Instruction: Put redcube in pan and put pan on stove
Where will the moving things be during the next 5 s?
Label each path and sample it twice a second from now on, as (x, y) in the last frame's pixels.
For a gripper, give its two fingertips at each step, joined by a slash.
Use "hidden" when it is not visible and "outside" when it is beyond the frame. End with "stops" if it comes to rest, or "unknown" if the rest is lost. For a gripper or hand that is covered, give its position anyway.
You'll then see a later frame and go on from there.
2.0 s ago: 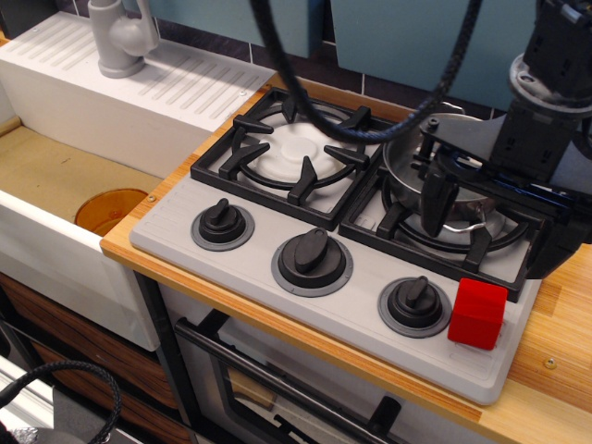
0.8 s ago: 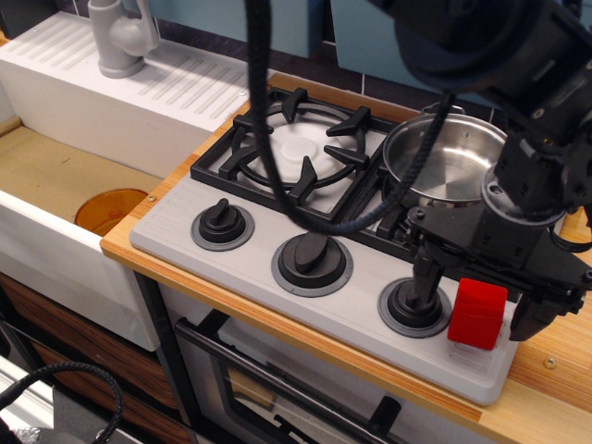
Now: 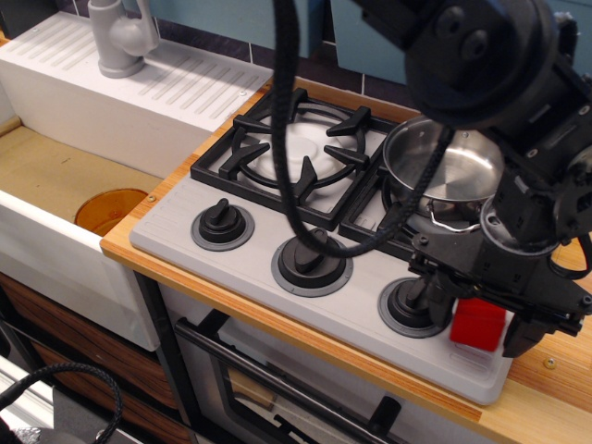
red cube: (479, 316) (481, 304) (491, 245) (509, 152) (503, 119) (480, 130) (436, 172) stops
black robot gripper: (438, 325)/(510, 356) (440, 314)/(506, 342) (446, 253)/(515, 284) (466, 157)/(534, 187) (468, 124)/(525, 150) (454, 128)/(513, 155) (452, 141)/(532, 179) (437, 90)/(516, 131) (372, 46)/(435, 84) (361, 90)/(419, 128) (357, 113)/(414, 150)

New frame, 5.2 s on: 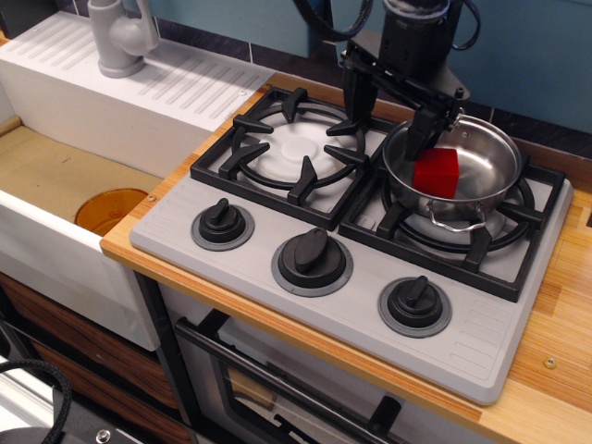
red cube: (436, 172) (427, 173) (423, 177) (420, 186) (410, 195) (419, 190) (464, 117) (389, 74) (330, 80) (298, 111) (289, 133)
silver pan: (451, 168) (446, 168) (439, 168) (436, 174) (430, 182) (432, 172) (451, 93) (380, 50) (322, 56) (290, 86) (280, 116)
black robot gripper: (355, 122)/(412, 159) (341, 131)/(396, 167) (330, 147)/(386, 182) (344, 163)/(382, 186) (357, 166)/(374, 178) (364, 144)/(378, 153) (377, 57)/(391, 67) (315, 13)/(328, 22) (265, 27)/(277, 36) (239, 56)/(251, 64) (228, 74)/(251, 88)

